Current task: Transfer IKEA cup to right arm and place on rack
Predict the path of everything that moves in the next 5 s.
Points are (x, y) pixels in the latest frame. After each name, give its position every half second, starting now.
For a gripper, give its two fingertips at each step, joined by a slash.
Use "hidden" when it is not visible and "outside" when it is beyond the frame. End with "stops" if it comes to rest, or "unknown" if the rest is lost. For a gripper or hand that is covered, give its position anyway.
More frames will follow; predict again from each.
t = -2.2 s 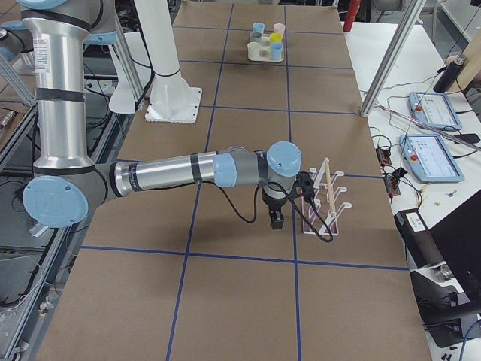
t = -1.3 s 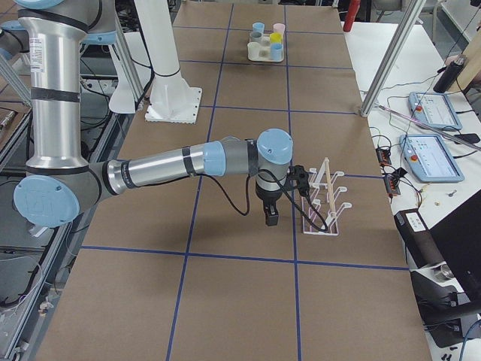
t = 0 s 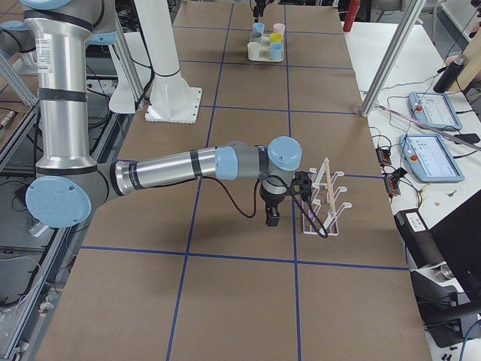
light blue cup: (259, 29) (257, 27) (256, 25) (256, 23) (265, 22) (274, 22) (280, 23) (281, 30) (281, 37) (281, 43) (279, 47)
robot's left gripper: (262, 15)/(257, 21) (261, 20)/(256, 25) (260, 25)/(259, 27) (259, 16)/(259, 16) (268, 1)/(268, 1) (278, 3)/(278, 4) (282, 25)/(282, 25) (283, 37)/(283, 37) (281, 41)/(281, 40) (280, 49)/(280, 48) (278, 53)/(278, 53)
robot's right gripper: (265, 198)/(269, 222) (264, 198)/(267, 222) (262, 197)/(265, 221) (263, 195)/(266, 219) (270, 176)/(272, 200) (272, 141)/(270, 162) (275, 101)/(269, 121) (280, 80)/(270, 98) (280, 64)/(268, 82) (277, 54)/(266, 72) (281, 51)/(268, 67)

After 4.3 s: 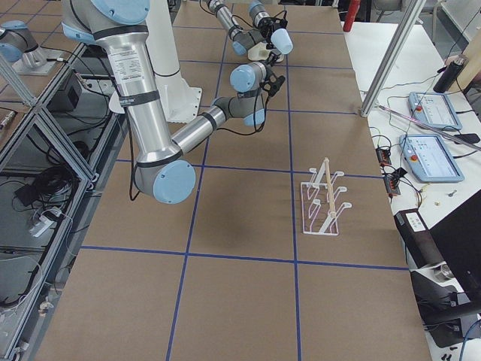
light blue cup: (282, 41) (280, 46) (278, 49) (275, 51) (273, 52) (273, 53) (274, 53) (286, 89) (295, 133) (299, 155) (301, 164)
robot's left gripper: (280, 46)/(281, 46) (278, 52)/(278, 51) (277, 54)/(277, 54) (273, 56)/(273, 56) (271, 57)/(272, 57) (271, 58)/(272, 57) (270, 65)/(275, 51) (274, 65)/(278, 51) (275, 68)/(278, 55) stops
robot's right gripper: (278, 57)/(266, 74) (280, 52)/(267, 68) (282, 50)/(269, 66) (284, 50)/(271, 66) (283, 51)/(270, 67) (281, 52)/(271, 64) (281, 51)/(273, 62) (293, 81)/(287, 95) (301, 128)/(301, 144) (302, 151)/(303, 167) (306, 152)/(308, 167)

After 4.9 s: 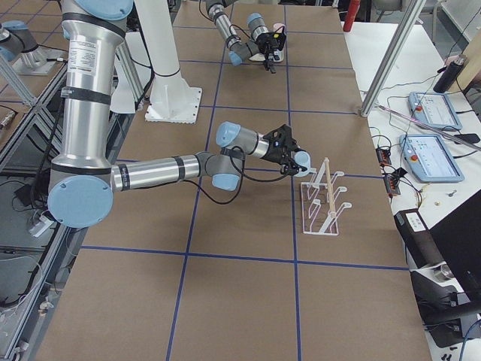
light blue cup: (301, 163) (303, 165) (306, 167) (308, 167) (310, 168) (311, 169) (311, 172) (311, 175) stops
robot's left gripper: (275, 70)/(278, 58) (275, 72)/(279, 60) (275, 72)/(279, 60) (275, 73)/(279, 61) (275, 74)/(279, 62) (275, 74)/(279, 63) (275, 75)/(278, 63) (275, 75)/(278, 63) (279, 72)/(281, 60) (293, 55)/(293, 47) (310, 26)/(307, 25)
robot's right gripper: (305, 154)/(306, 169) (308, 155)/(310, 169) (308, 157)/(310, 171) (309, 156)/(311, 170) (311, 157)/(312, 171) (314, 160)/(316, 174) (313, 165)/(314, 179) (311, 165)/(313, 180) (309, 160)/(311, 181) (303, 144)/(304, 165) (296, 133)/(296, 155)

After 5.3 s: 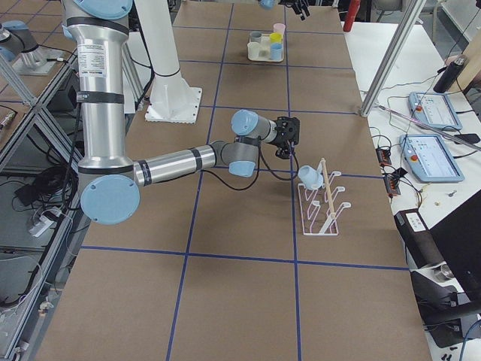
pink cup: (279, 30) (279, 30) (279, 30) (279, 30) (281, 27) (282, 23) (285, 19) (291, 12) (285, 23) (278, 34) (273, 43)
robot's left gripper: (310, 15)/(305, 18) (298, 15)/(294, 21) (289, 19)/(286, 23) (283, 21)/(280, 25) (280, 24)/(278, 27) (280, 25)/(280, 25) (288, 11)/(288, 11) (294, 4)/(294, 4) (288, 23)/(288, 23) (279, 38)/(279, 38) (271, 44)/(271, 44)
robot's right gripper: (294, 130)/(293, 152) (292, 126)/(291, 148) (289, 120)/(287, 142) (288, 120)/(286, 142) (288, 120)/(286, 142) (288, 120)/(286, 141) (289, 117)/(286, 139) (289, 112)/(287, 134) (291, 102)/(286, 124) (288, 89)/(279, 109) (281, 68)/(269, 85)

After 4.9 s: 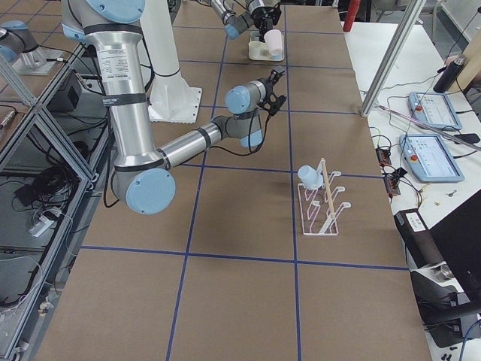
pink cup: (274, 42) (269, 45) (266, 48) (264, 50) (263, 53) (263, 57) (264, 64) (267, 76) (278, 129) (289, 146) (299, 162)
robot's left gripper: (272, 44)/(273, 43) (268, 49)/(268, 48) (265, 52)/(265, 52) (263, 54)/(264, 54) (261, 57)/(261, 56) (260, 57)/(261, 56) (259, 60)/(263, 50) (266, 58)/(270, 45) (278, 63)/(280, 53) (281, 66)/(282, 60) (281, 66)/(282, 60)
robot's right gripper: (283, 73)/(271, 90) (275, 56)/(264, 72) (272, 52)/(261, 68) (271, 52)/(260, 67) (271, 51)/(261, 66) (271, 52)/(263, 64) (271, 54)/(263, 64) (276, 72)/(271, 86) (284, 118)/(284, 135) (292, 149)/(294, 165) (306, 158)/(308, 173)

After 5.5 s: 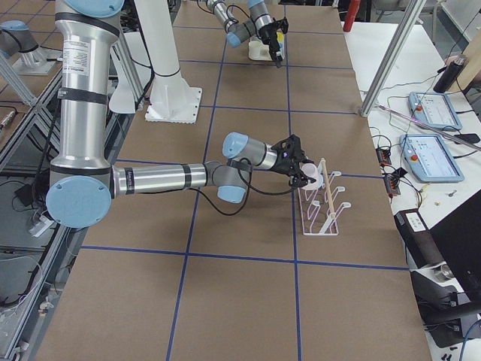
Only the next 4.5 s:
pink cup: (309, 176) (312, 181) (312, 185) (311, 188) (310, 191) stops
robot's left gripper: (281, 65)/(282, 60) (281, 65)/(282, 59) (281, 65)/(282, 59) (281, 65)/(282, 59) (281, 65)/(282, 59) (286, 59)/(286, 54) (289, 34)/(285, 37) (278, 24)/(274, 30) (273, 22)/(269, 27) (270, 24)/(267, 29)
robot's right gripper: (313, 165)/(315, 181) (316, 170)/(318, 185) (318, 173)/(319, 189) (318, 177)/(320, 192) (323, 172)/(325, 191) (319, 162)/(322, 183) (304, 147)/(305, 171) (297, 136)/(297, 160) stops

